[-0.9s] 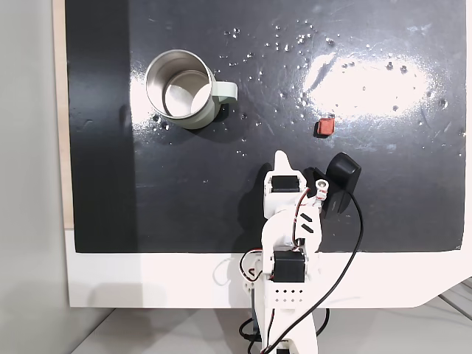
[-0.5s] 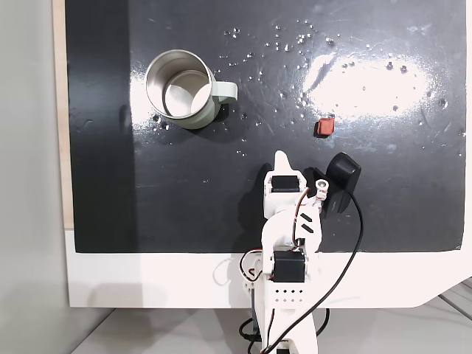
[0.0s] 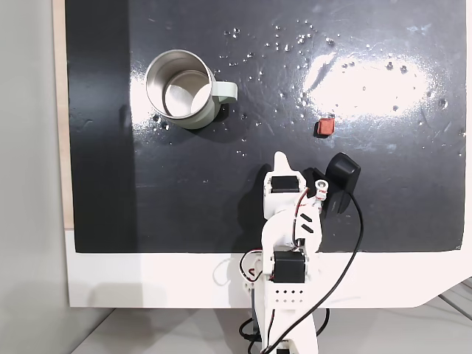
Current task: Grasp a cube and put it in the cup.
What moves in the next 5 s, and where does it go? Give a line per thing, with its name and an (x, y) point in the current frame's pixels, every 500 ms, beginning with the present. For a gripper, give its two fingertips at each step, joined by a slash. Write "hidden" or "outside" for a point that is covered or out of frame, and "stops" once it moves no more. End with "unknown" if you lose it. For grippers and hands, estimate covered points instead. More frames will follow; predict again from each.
gripper: (286, 156)/(286, 156) (314, 144)/(314, 144) (345, 121)/(345, 121) (327, 130)/(327, 130) (328, 136)/(325, 123) (328, 143)/(323, 120) (327, 141)/(322, 120) (330, 142)/(326, 124) (331, 143)/(330, 136) (335, 136)/(334, 128) (333, 136)/(331, 127)

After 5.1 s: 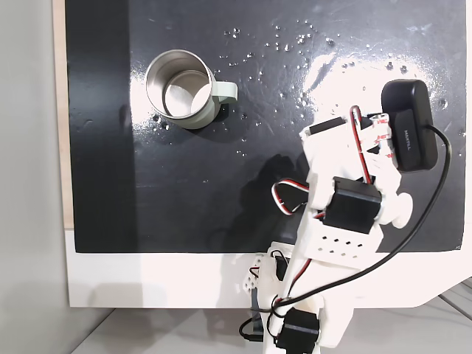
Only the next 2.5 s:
gripper: (328, 133)/(325, 124) (270, 87)/(267, 79) (208, 69)/(205, 61) (170, 88)/(165, 82) (177, 95)/(163, 75) (179, 95)/(165, 75)

